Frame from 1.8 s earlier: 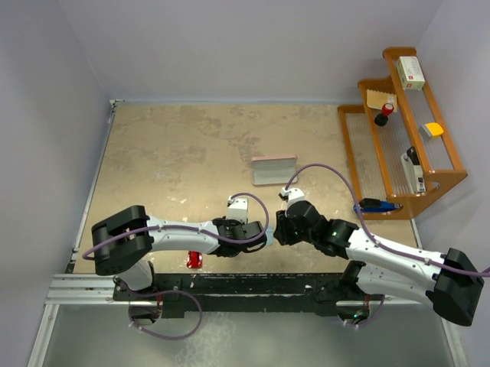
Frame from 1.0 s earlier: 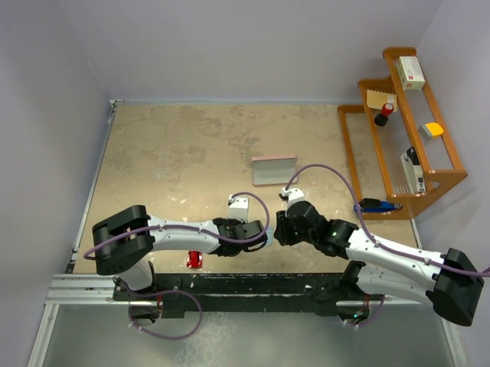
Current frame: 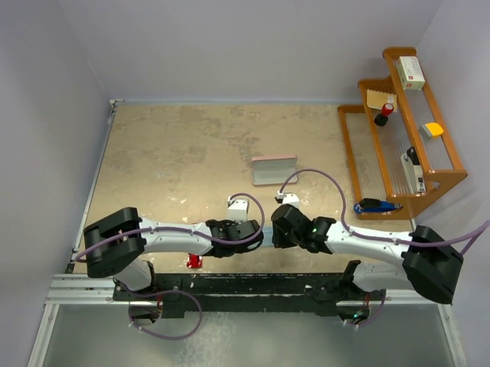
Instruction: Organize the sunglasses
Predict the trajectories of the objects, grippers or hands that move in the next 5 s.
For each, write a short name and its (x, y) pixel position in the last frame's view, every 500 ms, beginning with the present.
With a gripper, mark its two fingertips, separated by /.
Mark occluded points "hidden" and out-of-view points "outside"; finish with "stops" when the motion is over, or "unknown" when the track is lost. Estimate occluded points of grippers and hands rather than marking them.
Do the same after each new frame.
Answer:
robot's right gripper: (273, 240)/(279, 239) (270, 240)/(276, 239) (270, 240)/(275, 240) (269, 240)/(274, 239) (271, 241)/(274, 240) (268, 241)/(271, 241) (269, 241)/(269, 241) (268, 242)/(272, 242) (269, 244)/(273, 243) (269, 244)/(272, 243) (269, 244)/(269, 244)

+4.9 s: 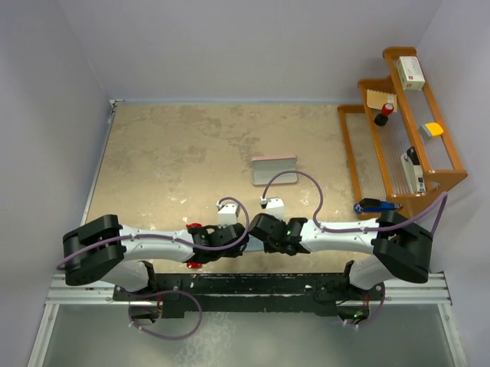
light blue cleaning cloth: (258, 239) (258, 237) (260, 229) (265, 212) (268, 197) (270, 184) (271, 174) stops
robot's left gripper: (239, 246)/(239, 246) (240, 240)/(240, 240) (251, 224)/(252, 224) (254, 208)/(255, 208) (257, 190)/(258, 190) (258, 177)/(258, 177) (260, 171)/(261, 171) (259, 167)/(260, 167) (259, 166)/(260, 166) (258, 171)/(259, 170) (256, 177)/(257, 177)
robot's right gripper: (269, 244)/(269, 244) (267, 244)/(267, 244) (271, 229)/(271, 229) (278, 212)/(278, 212) (279, 192)/(279, 192) (281, 177)/(281, 177) (280, 168)/(280, 168) (279, 163)/(279, 163) (281, 164)/(281, 164) (285, 171)/(285, 171) (287, 175)/(287, 175)

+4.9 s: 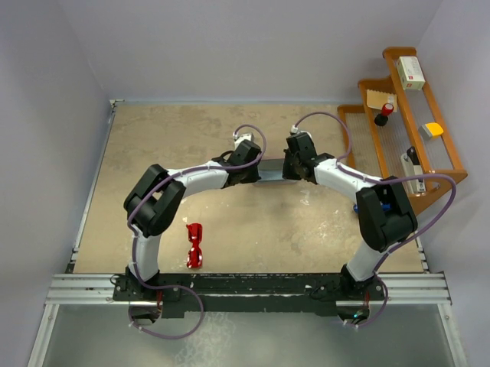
robot's left gripper: (256, 177)/(257, 177) (257, 177)/(257, 177) (258, 171)/(259, 171) (258, 167)/(259, 167) (258, 167)/(259, 167) (258, 169)/(258, 169) (258, 174)/(259, 174) (258, 178)/(259, 178) stops
robot's right gripper: (286, 174)/(286, 174) (288, 175)/(288, 175) (287, 169)/(287, 169) (285, 163)/(285, 163) (285, 162)/(285, 162) (285, 168)/(285, 168) (287, 171)/(287, 171) (287, 175)/(287, 175) (288, 175)/(288, 175) (289, 179)/(289, 179) (289, 180)/(289, 180)

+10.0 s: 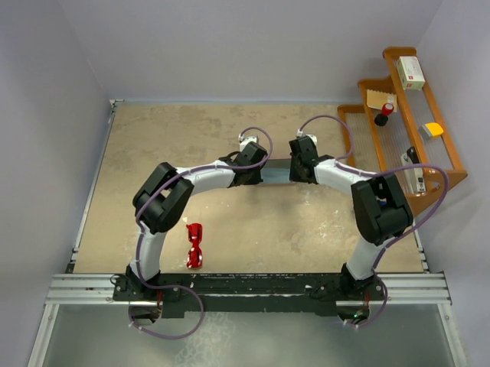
robot's left gripper: (255, 180)/(256, 180) (255, 170)/(256, 170) (243, 144)/(244, 144) (249, 147)/(250, 147) (253, 159)/(253, 159) (253, 164)/(254, 164) (261, 173)/(261, 173) (246, 161)/(247, 161) (222, 164)/(223, 163) (195, 171)/(196, 171) (180, 175)/(181, 175)
robot's right gripper: (296, 177)/(296, 177) (298, 176)/(298, 176) (301, 181)/(301, 181) (299, 185)/(299, 185) (291, 181)/(291, 181) (287, 175)/(287, 175) (286, 173)/(286, 173) (289, 177)/(290, 177) (257, 204)/(263, 203) (219, 239)/(227, 235) (198, 241)/(205, 238)

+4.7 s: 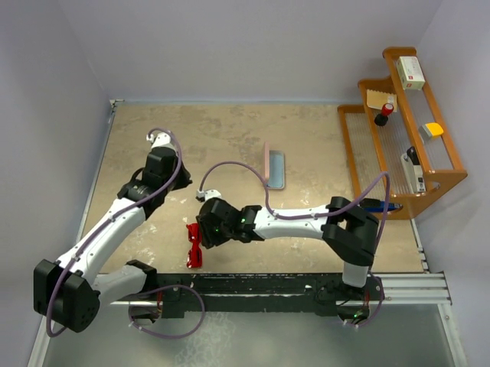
red sunglasses: (194, 245) (194, 245) (194, 245) (194, 245) (196, 245) (217, 240) (260, 218) (278, 200) (285, 181) (279, 169) (276, 165)
robot's left gripper: (188, 174)/(189, 174) (176, 177)/(177, 177) (173, 177)/(174, 177) (172, 178)/(173, 178) (172, 178)/(173, 178) (175, 177)/(176, 177) (185, 173)/(186, 173) (199, 172)/(200, 171) stops
robot's right gripper: (204, 241)/(212, 238) (195, 241)/(202, 238) (191, 244)/(198, 240) (191, 244)/(195, 242) (193, 244)/(194, 243) (214, 238)/(215, 237) (260, 215)/(260, 215) (283, 200)/(283, 200) (282, 178)/(283, 178) (275, 164)/(276, 165) (273, 164)/(273, 164)

